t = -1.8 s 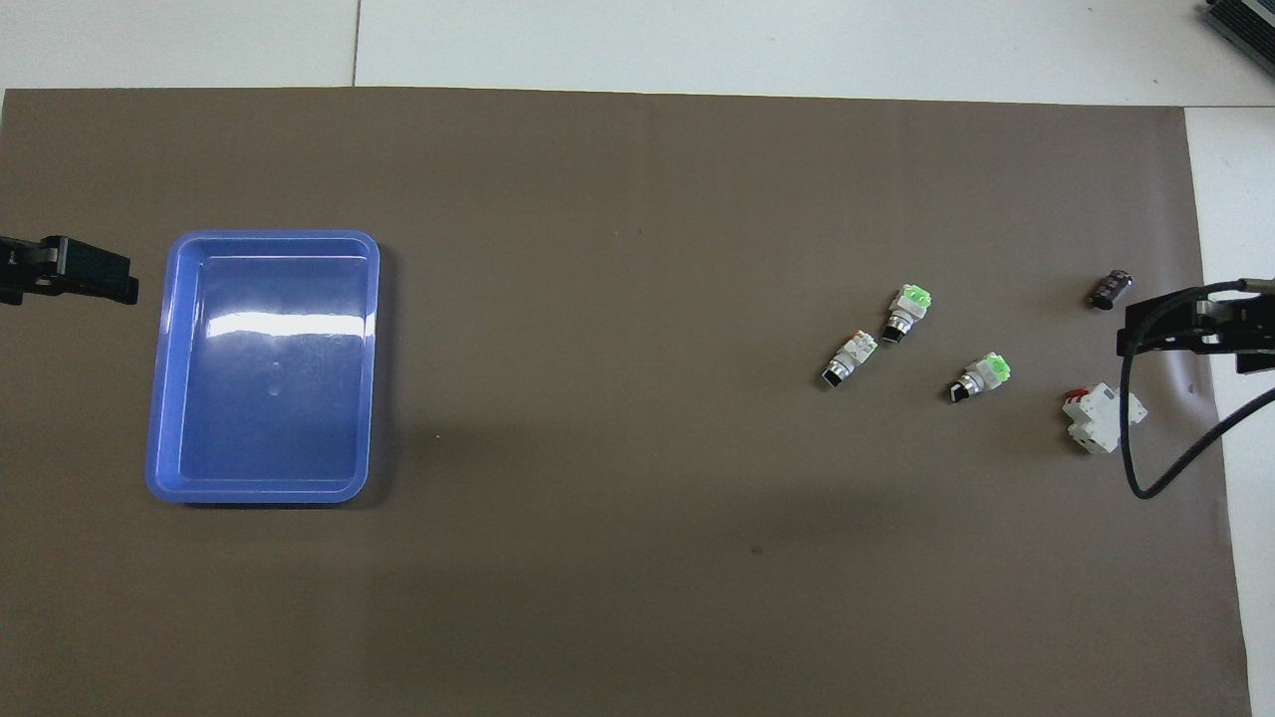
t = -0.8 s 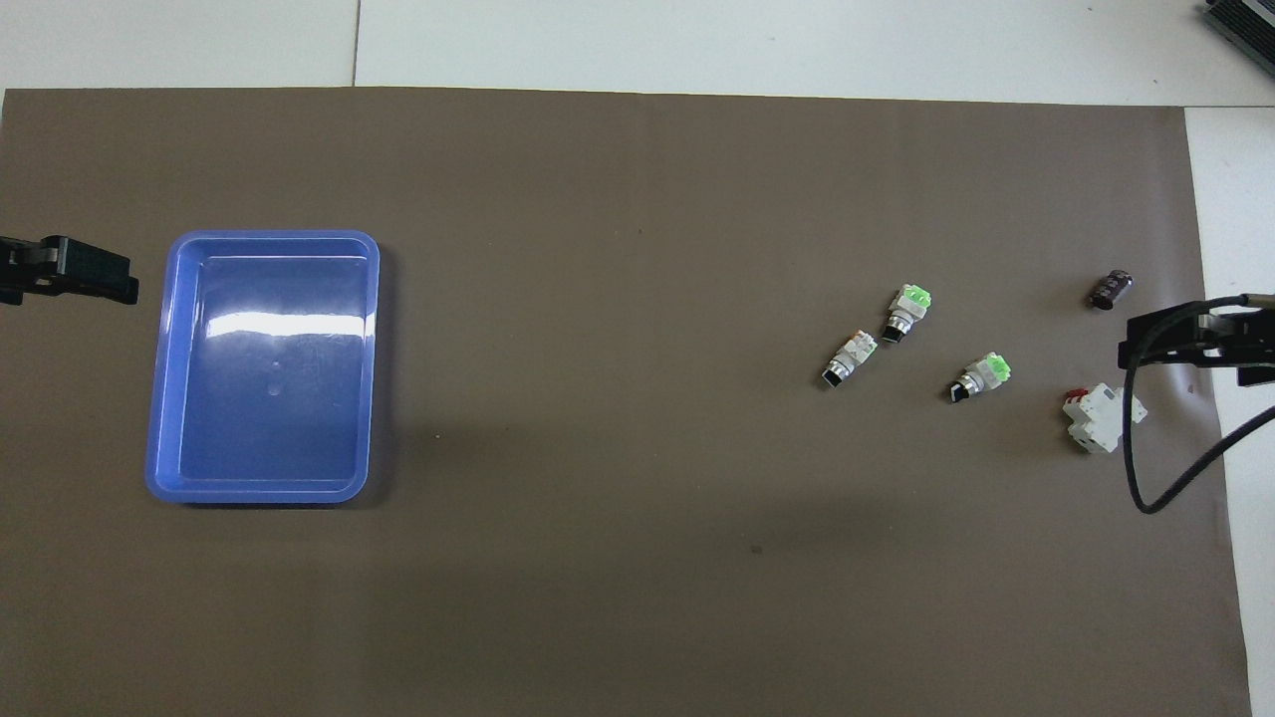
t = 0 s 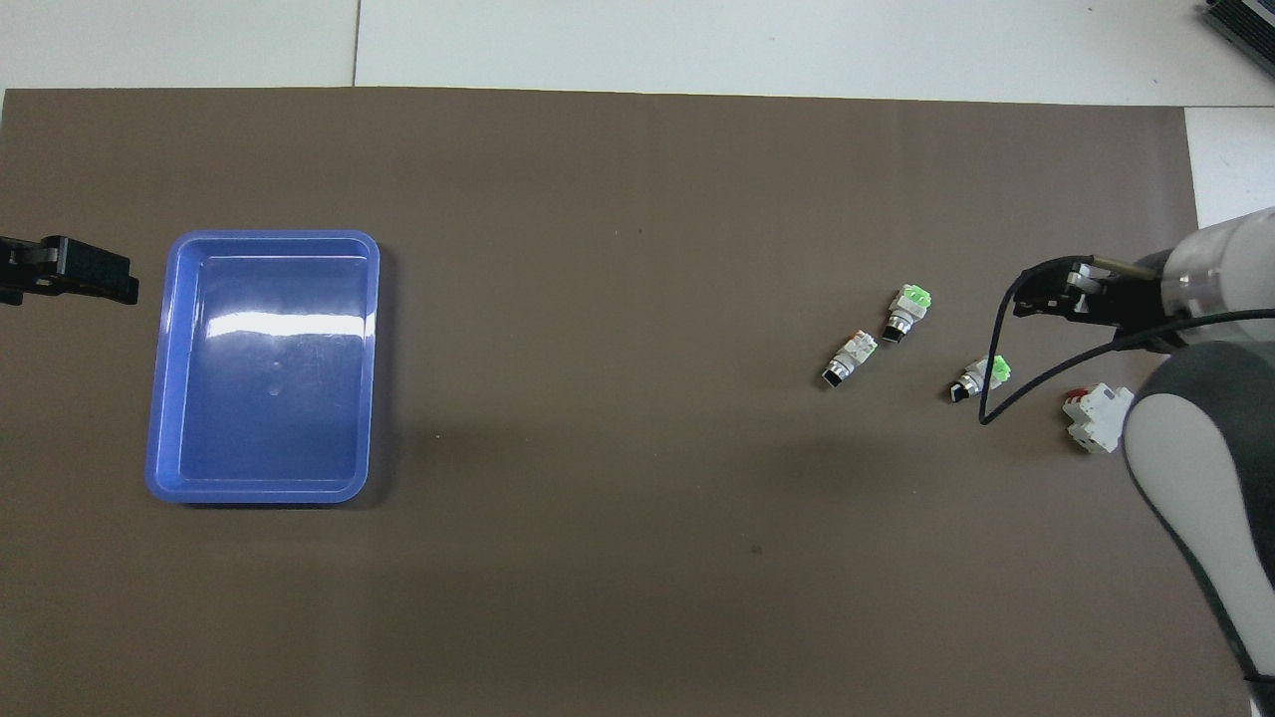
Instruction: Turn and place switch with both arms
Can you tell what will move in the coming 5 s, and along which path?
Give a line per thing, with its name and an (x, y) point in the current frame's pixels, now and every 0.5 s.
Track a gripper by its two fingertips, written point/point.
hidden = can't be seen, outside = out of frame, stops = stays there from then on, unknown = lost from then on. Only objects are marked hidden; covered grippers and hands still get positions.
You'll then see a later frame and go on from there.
white and orange rotary switch: (851, 358) (851, 358) (851, 358) (851, 358) (851, 358) (851, 358) (851, 358) (839, 358) (778, 337) (674, 306) (504, 289)
robot's left gripper: (126, 291)/(17, 292) (126, 291)/(17, 292) (126, 291)/(17, 292) (126, 291)/(17, 292) (126, 291)/(17, 292) (126, 291)/(17, 292) (126, 291)/(17, 292) (126, 291)/(17, 292) (126, 291)/(17, 292) (127, 291)/(18, 291) (173, 288)/(70, 287)
robot's right gripper: (1117, 338)/(1024, 307) (973, 331)/(905, 286) (906, 359)/(857, 305) (891, 382)/(844, 328) (880, 387)/(837, 333) (871, 383)/(831, 329) (871, 383)/(833, 331) (851, 365)/(838, 344) (797, 349)/(785, 323) (660, 330)/(650, 296) (473, 296)/(476, 253)

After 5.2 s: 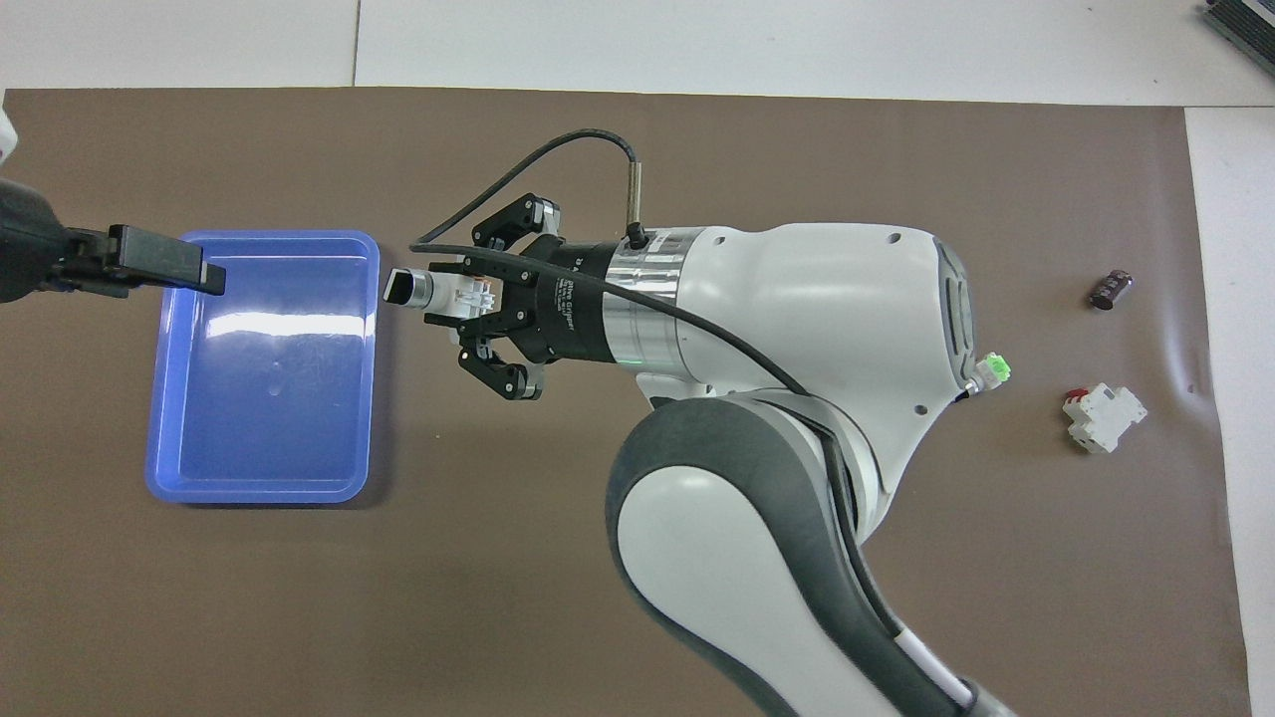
white and orange rotary switch: (440, 293) (466, 328) (480, 318) stops
robot's left gripper: (218, 280)/(129, 284) (250, 260)/(190, 267) (316, 307)/(288, 300) (420, 299)/(390, 289) (436, 293)/(408, 286) (419, 300)/(395, 293) (431, 322)/(409, 312) (452, 330)/(432, 320) (452, 327)/(435, 319) stops
robot's right gripper: (430, 320)/(434, 277) (458, 352)/(458, 311) (478, 339)/(483, 300) (475, 356)/(480, 318) (471, 359)/(476, 321) (471, 352)/(477, 314) stops

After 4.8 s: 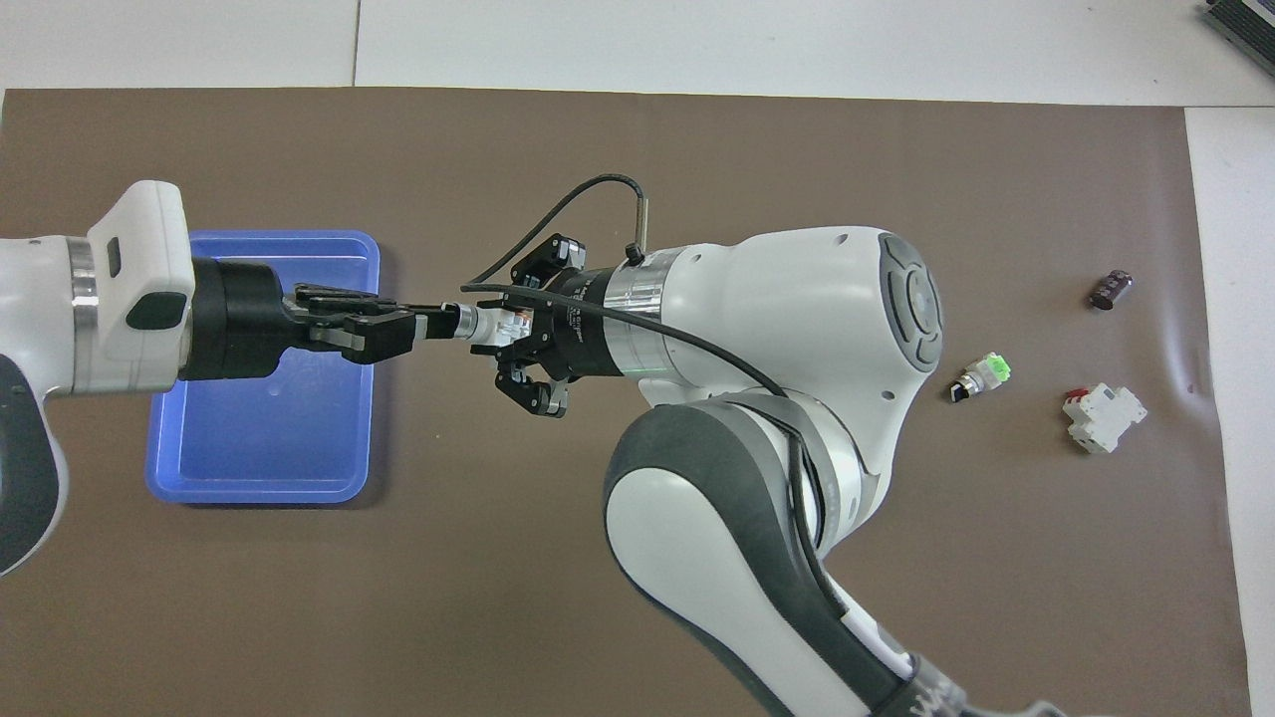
white and orange rotary switch: (484, 325) (486, 325) (486, 325) (488, 325) (491, 322) (497, 313) (498, 309) (487, 307) (385, 311) (229, 343) (166, 369)
robot's left gripper: (448, 321)/(442, 318) (449, 321)/(443, 319) (451, 321)/(445, 322) (453, 318)/(447, 324) (454, 314)/(451, 324) (457, 299)/(456, 311) (459, 297)/(458, 309) (456, 295)/(454, 306) (379, 300)/(376, 310) (159, 332)/(154, 339) (138, 361)/(130, 365)
robot's right gripper: (478, 350)/(483, 312) (478, 350)/(484, 313) (479, 351)/(485, 314) (481, 351)/(486, 314) (484, 349)/(489, 312) (489, 337)/(495, 299) (491, 334)/(497, 297) (487, 372)/(497, 284) (552, 377)/(541, 275) (704, 343)/(656, 264) (883, 302)/(803, 267)

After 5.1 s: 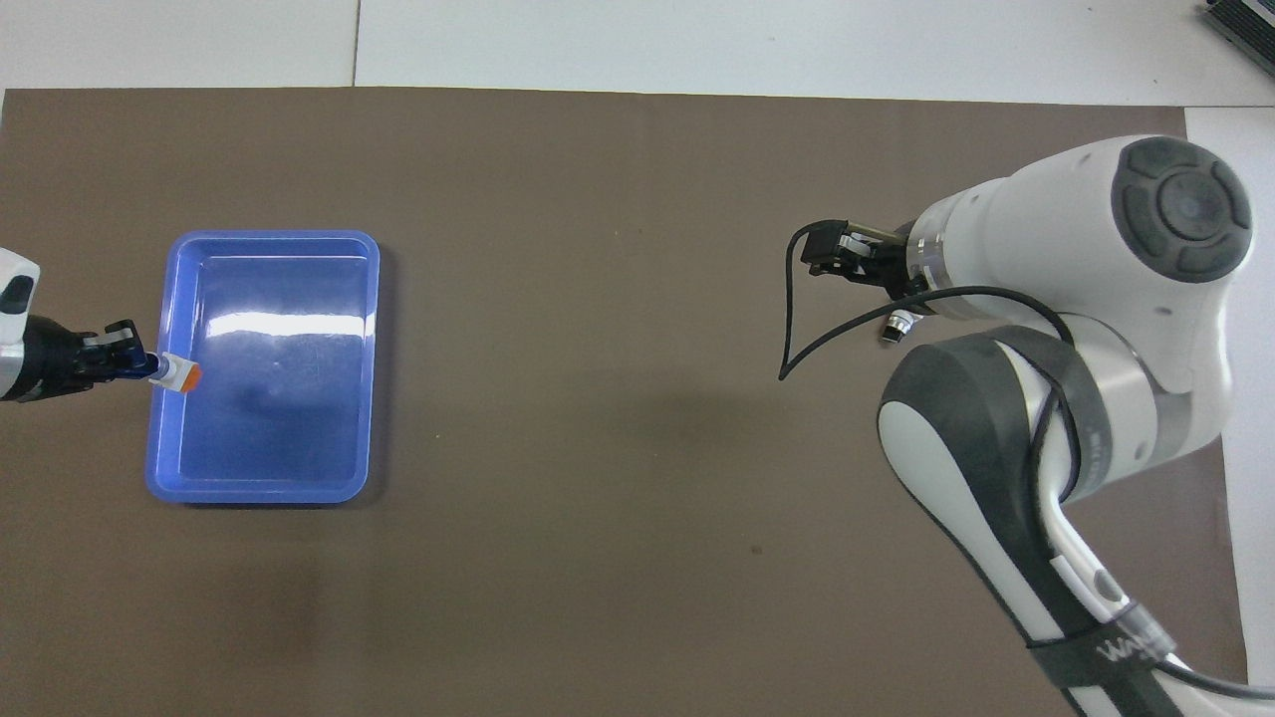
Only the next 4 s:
white and orange rotary switch: (171, 370) (207, 380) stops
robot's left gripper: (146, 363)/(138, 367) (181, 348)/(148, 358) (245, 267)/(177, 273) (186, 296)/(108, 290) (157, 293)/(55, 280) (168, 285)/(59, 273) (161, 264)/(54, 256) (175, 304)/(65, 294) (178, 305)/(67, 295)
robot's right gripper: (900, 297)/(818, 266) (1032, 304)/(936, 280) (1122, 322)/(1015, 296) (1212, 330)/(1101, 307) (1237, 335)/(1123, 315) (1232, 344)/(1119, 324) (1232, 362)/(1115, 347) stops

